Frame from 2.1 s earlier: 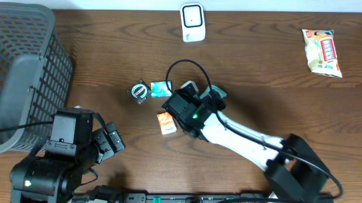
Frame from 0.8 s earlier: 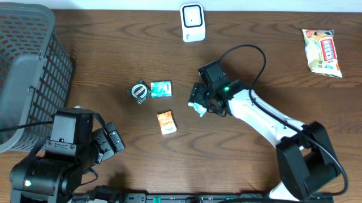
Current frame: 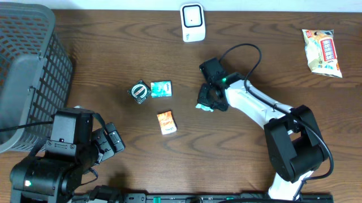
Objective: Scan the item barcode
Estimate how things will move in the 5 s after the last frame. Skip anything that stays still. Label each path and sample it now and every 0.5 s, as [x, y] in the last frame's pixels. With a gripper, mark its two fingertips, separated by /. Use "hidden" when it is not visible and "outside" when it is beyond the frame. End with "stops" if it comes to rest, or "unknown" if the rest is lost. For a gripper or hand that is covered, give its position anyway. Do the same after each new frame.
light teal wipes packet: [209, 98] [201, 85] [191, 44] [194, 21] [197, 21] [196, 24] [240, 28] [300, 44] [303, 69] stops
robot's right gripper: [207, 101]/[207, 101] [201, 95]/[201, 95] [185, 47]/[185, 47] [194, 26]/[194, 26] [192, 26]/[192, 26] [193, 31]/[193, 31] [247, 30]/[247, 30] [304, 44]/[312, 48] [292, 47]/[303, 51] [226, 48]/[238, 50] [158, 67]/[169, 60]

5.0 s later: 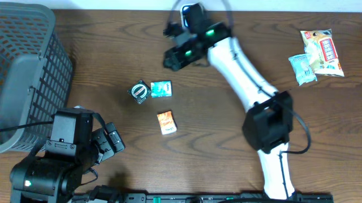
small teal tissue pack: [161, 89] [162, 90] [166, 95] [174, 108] [174, 108] [175, 109] [175, 110] [185, 90] [206, 67] [210, 61] [210, 60]
robot's right gripper: [161, 65]/[172, 59] [147, 74]/[159, 66] [164, 92]/[168, 89] [171, 100]/[183, 94] [171, 104]/[179, 95] [173, 109]/[180, 101] [178, 109]/[178, 109] [188, 89]/[188, 89] [208, 67]/[208, 67] [212, 61]/[212, 61] [212, 61]/[212, 61]

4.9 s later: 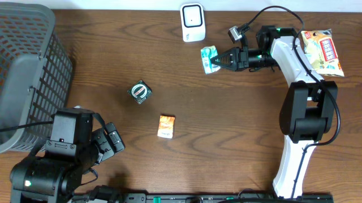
small teal tissue pack: [210, 60] [210, 60] [210, 60] [201, 70] [204, 69] hidden hidden hidden hidden hidden [295, 63]
robot's right gripper: [212, 60]/[212, 60] [212, 60]/[212, 60] [211, 60]/[211, 60] [199, 76]/[199, 76] [208, 56]/[208, 56] [204, 15]/[204, 15] [196, 12]/[196, 12] [201, 17]/[201, 17] [230, 19]/[230, 19] [297, 45]/[299, 45] [294, 58]/[321, 62]

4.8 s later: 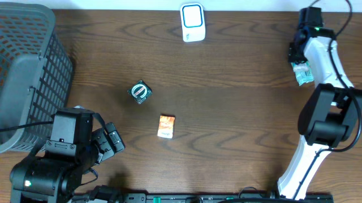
small teal tissue pack: [300, 63] [288, 63] stops
small orange tissue pack: [166, 127] [166, 127] [166, 127] [166, 127] [166, 127] [166, 127] [166, 127] [166, 127] [181, 123] [197, 119] [203, 118]
robot's right gripper: [300, 57]/[329, 58] [270, 56]/[296, 60] [217, 62]/[235, 63] [172, 112]/[183, 108] [173, 125]/[183, 122] [191, 125]/[200, 123] [165, 131]/[175, 127] [166, 129]/[177, 125] [199, 125]/[209, 121] [192, 116]/[204, 112] [196, 110]/[210, 105]

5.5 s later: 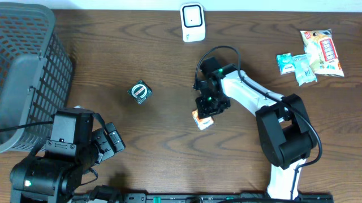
small orange tissue pack: [203, 118] [199, 118] [197, 102] [197, 89] [197, 84] [196, 82] [194, 84] [196, 96] hidden hidden hidden
robot's right gripper: [201, 117]/[205, 115] [200, 118]/[200, 118] [198, 98]/[198, 98] [197, 84]/[197, 84] [196, 82]/[196, 82] [196, 80]/[196, 80] [196, 80]/[196, 80] [198, 94]/[198, 94] [207, 34]/[207, 34] [200, 7]/[200, 7] [200, 8]/[200, 8]

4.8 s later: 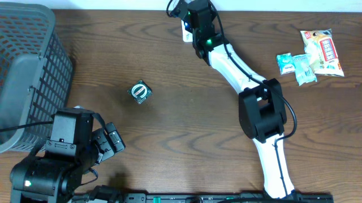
robot's right gripper: [199, 7]/[199, 7] [220, 10]/[220, 10] [301, 42]/[308, 38] [283, 57]/[310, 50] [210, 47]/[231, 41] [155, 63]/[176, 53] [141, 81]/[162, 67] [139, 83]/[158, 67] [132, 97]/[149, 79] [133, 100]/[147, 83] [136, 100]/[145, 90]

